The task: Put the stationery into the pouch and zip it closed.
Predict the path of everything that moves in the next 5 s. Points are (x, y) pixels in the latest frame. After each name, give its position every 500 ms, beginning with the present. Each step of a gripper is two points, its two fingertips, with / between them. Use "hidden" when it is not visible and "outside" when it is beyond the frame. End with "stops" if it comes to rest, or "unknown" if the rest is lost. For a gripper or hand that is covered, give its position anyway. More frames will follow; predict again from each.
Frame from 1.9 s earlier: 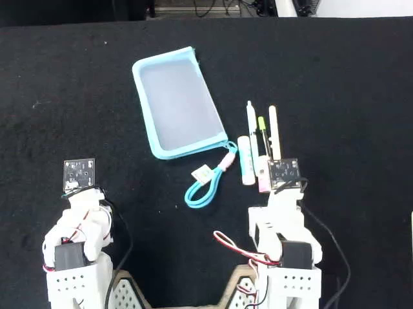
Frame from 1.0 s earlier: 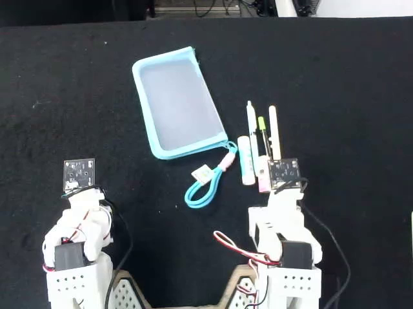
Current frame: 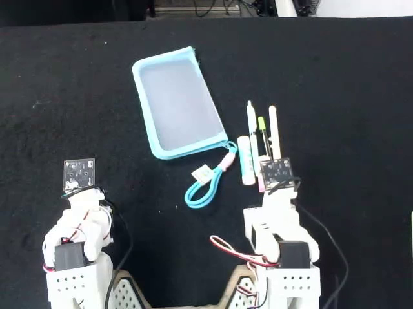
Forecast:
left gripper: (96, 215)/(99, 215) (91, 208)/(95, 208) (61, 169)/(65, 168) (71, 135)/(76, 134) (85, 134)/(90, 134) (90, 142)/(96, 142) stops
right gripper: (260, 209)/(264, 209) (256, 176)/(260, 176) (254, 174)/(259, 174) (254, 174)/(259, 174) (254, 176)/(259, 175) (281, 155)/(287, 154) (293, 127)/(301, 125) (285, 103)/(293, 102) (206, 161)/(219, 155) (213, 162)/(228, 157) (218, 166)/(233, 161)

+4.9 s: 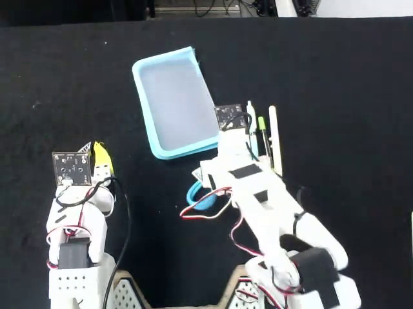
blue mesh zipper pouch: (179, 104) (177, 108) (175, 111) (177, 114) (179, 117) (179, 117) (179, 117) (181, 117) (183, 117) (180, 115) (170, 112)
left gripper: (90, 142)/(96, 142) (91, 143)/(96, 142) (91, 144)/(96, 143) (91, 144)/(96, 143) (91, 144)/(96, 143) (91, 144)/(96, 143) (91, 144)/(96, 143) (93, 144)/(98, 143) (105, 144)/(116, 144) (124, 146)/(144, 149) (137, 153)/(156, 159)
right gripper: (219, 164)/(235, 159) (213, 176)/(225, 171) (208, 189)/(215, 183) (208, 191)/(215, 186) (208, 194)/(216, 188) (210, 195)/(221, 185) (210, 188)/(224, 177) (213, 179)/(223, 171) (213, 168)/(221, 161) (202, 157)/(211, 149) (181, 155)/(189, 147)

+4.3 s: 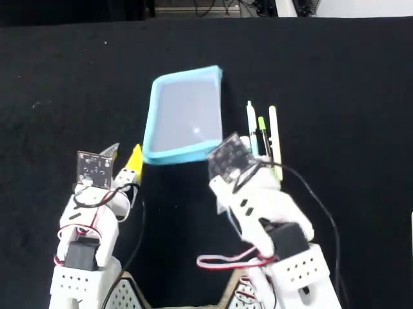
blue mesh zipper pouch: (185, 117) (174, 113) (164, 110) (161, 111) (164, 115) (166, 116) (168, 121) (153, 126) (157, 129) (161, 125) (162, 113)
left gripper: (119, 144)/(139, 145) (132, 150)/(151, 155) (145, 157)/(163, 166) (145, 158)/(164, 167) (124, 153)/(145, 157) (124, 153)/(145, 156) (124, 153)/(145, 156) (124, 153)/(145, 156) (123, 155)/(143, 159) (126, 156)/(146, 160) (139, 154)/(159, 161)
right gripper: (211, 158)/(219, 151) (189, 156)/(198, 148) (167, 153)/(176, 145) (162, 164)/(171, 156) (165, 177)/(173, 169) (167, 182)/(175, 175) (162, 194)/(168, 187) (159, 187)/(165, 180) (167, 187)/(173, 180) (168, 182)/(174, 175) (168, 175)/(174, 168)

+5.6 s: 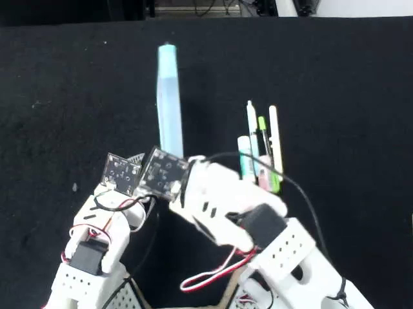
blue mesh zipper pouch: (170, 113) (171, 114) (168, 113) (157, 110) (159, 109) (159, 109) (159, 109) (155, 108) (147, 111) (140, 114) (145, 118)
left gripper: (145, 153)/(165, 161) (145, 153)/(165, 161) (127, 151)/(148, 154) (115, 159)/(138, 163) (113, 161)/(137, 169) (125, 165)/(156, 183) (128, 152)/(155, 166) (130, 151)/(148, 159) (120, 149)/(132, 154) (110, 146)/(117, 149) (108, 146)/(116, 148)
right gripper: (168, 177)/(174, 171) (169, 179)/(176, 173) (168, 180)/(174, 174) (158, 182)/(165, 176) (157, 183)/(163, 177) (157, 183)/(163, 177) (157, 183)/(164, 177) (158, 183)/(164, 176) (159, 181)/(166, 175) (161, 180)/(167, 174) (166, 184)/(173, 177)

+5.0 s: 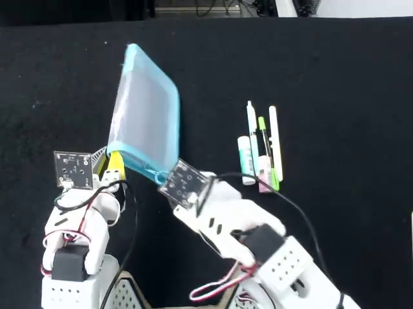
blue mesh zipper pouch: (146, 118) (157, 127) (169, 136) (161, 130) (153, 102) (150, 106) (148, 135) (160, 139) (169, 143) (180, 136) (180, 134)
left gripper: (108, 145)/(116, 148) (121, 157)/(128, 160) (134, 169)/(141, 172) (120, 149)/(127, 156) (108, 121)/(114, 127) (107, 116)/(114, 122) (114, 130)/(121, 133) (125, 136)/(132, 140) (132, 140)/(139, 144) (138, 134)/(145, 138) (137, 133)/(144, 136)
right gripper: (166, 184)/(173, 177) (170, 183)/(177, 176) (174, 182)/(181, 174) (182, 171)/(189, 162) (181, 147)/(189, 135) (181, 136)/(189, 123) (183, 136)/(190, 123) (187, 145)/(195, 134) (190, 153)/(198, 143) (222, 143)/(229, 134) (228, 141)/(236, 132)

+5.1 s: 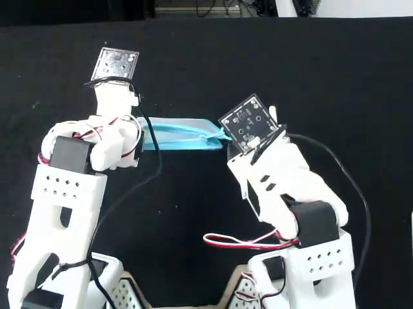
blue mesh zipper pouch: (180, 134) (166, 134) (155, 129) (156, 130) (160, 133) (162, 134) (162, 134) (161, 134) (164, 134) (170, 135) (168, 135)
left gripper: (137, 133)/(143, 136) (123, 132)/(129, 135) (111, 129)/(117, 132) (111, 130)/(117, 133) (114, 133)/(121, 136) (116, 134)/(123, 137) (117, 134)/(123, 137) (115, 134)/(121, 137) (118, 134)/(125, 138) (125, 135)/(131, 139) (123, 135)/(130, 139)
right gripper: (228, 141)/(236, 132) (223, 145)/(232, 135) (208, 131)/(217, 122) (208, 132)/(219, 122) (211, 138)/(226, 126) (216, 140)/(233, 127) (218, 146)/(236, 132) (227, 152)/(247, 137) (255, 141)/(277, 131) (271, 137)/(290, 134) (269, 142)/(287, 140)

